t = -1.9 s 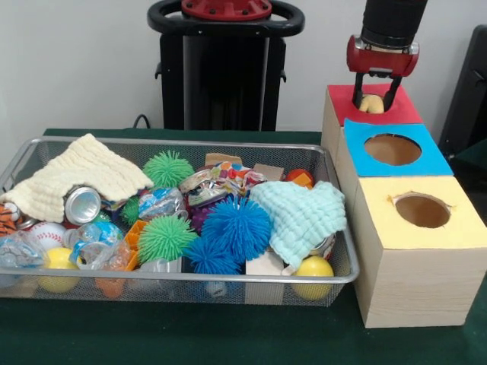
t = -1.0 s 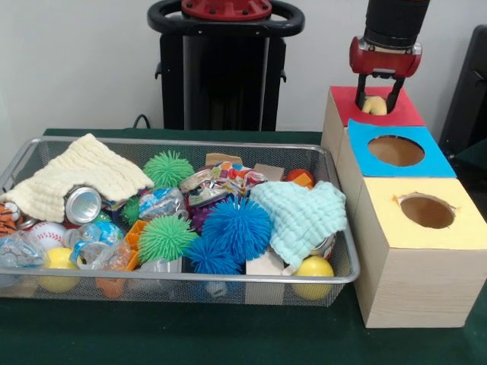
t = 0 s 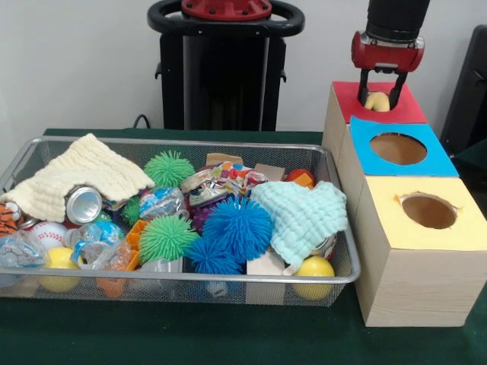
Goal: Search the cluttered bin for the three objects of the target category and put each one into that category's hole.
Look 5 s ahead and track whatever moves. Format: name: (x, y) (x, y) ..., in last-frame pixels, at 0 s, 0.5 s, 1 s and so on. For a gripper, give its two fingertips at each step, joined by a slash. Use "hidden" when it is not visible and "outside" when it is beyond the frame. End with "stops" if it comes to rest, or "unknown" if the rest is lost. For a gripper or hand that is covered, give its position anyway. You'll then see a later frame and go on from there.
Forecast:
robot gripper: (361, 108)/(390, 111) (362, 108)/(391, 111) (362, 107)/(391, 110) (363, 107)/(392, 110) (367, 104)/(388, 106) (368, 103)/(387, 105) (368, 103)/(386, 105) (369, 103)/(388, 105) (370, 103)/(389, 105) (370, 103)/(389, 105) (365, 105)/(394, 109)

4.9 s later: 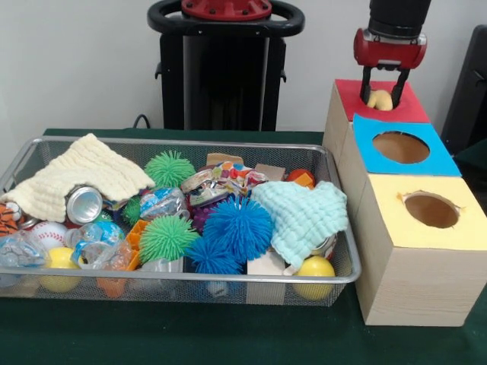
yellow plush duck: (380, 107) (381, 105) (383, 103) (383, 103) (384, 102) (386, 101) (383, 65) (382, 48) (383, 48) (385, 52) (380, 63)
robot gripper: (364, 106)/(393, 109) (365, 104)/(394, 108) (368, 101)/(396, 105) (368, 100)/(397, 104) (368, 100)/(397, 103) (372, 99)/(396, 101) (369, 60)/(391, 62) (368, 43)/(390, 44) (370, 42)/(392, 44) (371, 46)/(393, 47) (366, 58)/(388, 59)

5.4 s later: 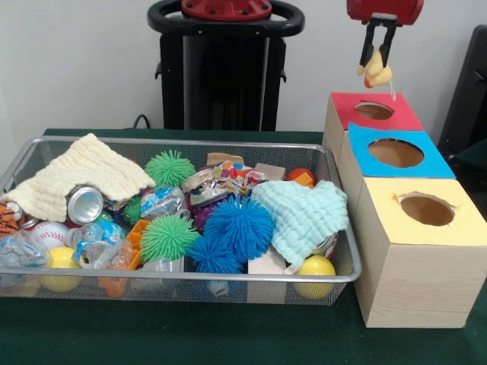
yellow plush duck: (376, 71) (374, 73) (372, 74) (375, 74) (370, 79) (371, 81) (374, 81) (374, 86) (372, 93) (374, 95) (374, 99)
robot gripper: (362, 66)/(384, 68) (360, 69)/(381, 70) (359, 70)/(380, 71) (361, 70)/(382, 71) (357, 75)/(378, 76) (358, 78)/(378, 78) (362, 78)/(382, 79) (362, 83)/(381, 84) (361, 90)/(380, 91) (362, 93)/(382, 94) (362, 96)/(382, 97)

